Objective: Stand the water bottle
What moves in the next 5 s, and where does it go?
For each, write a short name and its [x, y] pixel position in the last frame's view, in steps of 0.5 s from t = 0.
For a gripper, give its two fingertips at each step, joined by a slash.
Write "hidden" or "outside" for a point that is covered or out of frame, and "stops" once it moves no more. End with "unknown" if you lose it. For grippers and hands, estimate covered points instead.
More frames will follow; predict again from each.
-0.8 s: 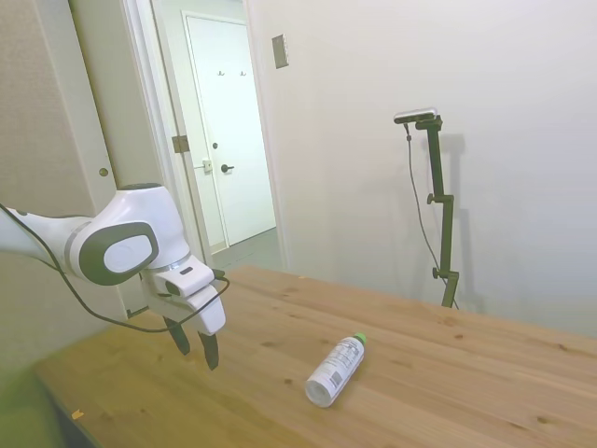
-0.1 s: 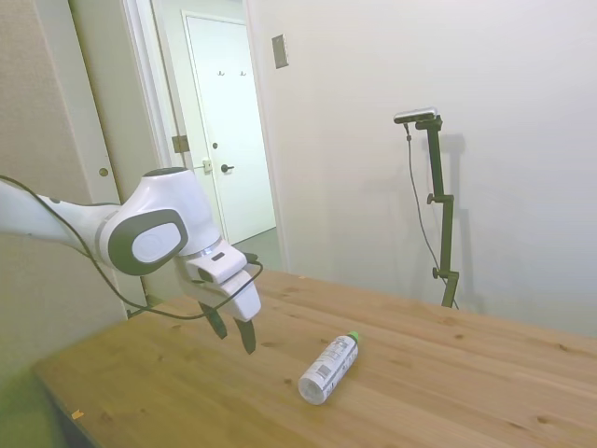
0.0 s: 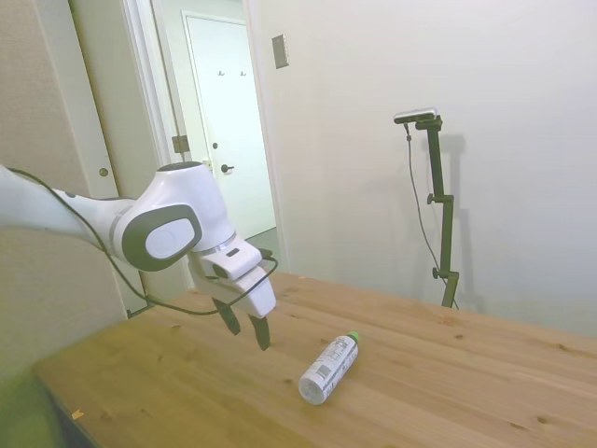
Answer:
water bottle with green cap: [329, 369] [329, 369] [329, 369] [329, 369] [329, 369] [329, 369] [332, 370] [324, 368] [305, 333] [295, 314] [315, 311]
gripper: [262, 345]/[236, 332] [323, 321]/[295, 309] [360, 313]/[331, 304] [365, 336]/[337, 329] [372, 345]/[344, 339] [372, 346]/[344, 339] [368, 347]/[347, 341] [361, 348]/[352, 345] [335, 298]/[329, 295] [327, 269]/[323, 266] [342, 265]/[338, 262]

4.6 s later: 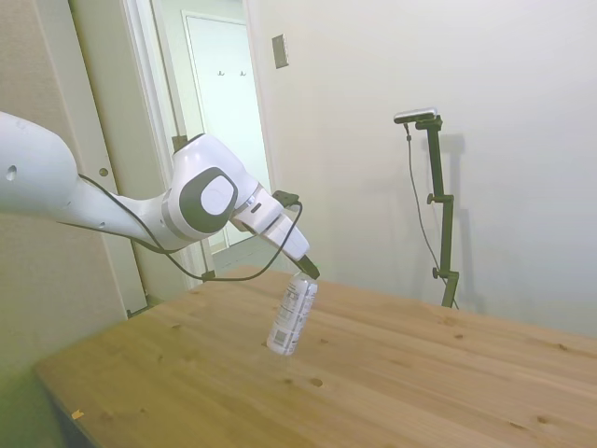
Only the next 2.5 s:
water bottle with green cap: [293, 312] [320, 311] [348, 310] [369, 310] stops
gripper: [315, 273]/[311, 270] [353, 260]/[349, 257] [372, 268]/[369, 264] [372, 274]/[370, 271] [373, 279]/[369, 274] [342, 294]/[331, 283]

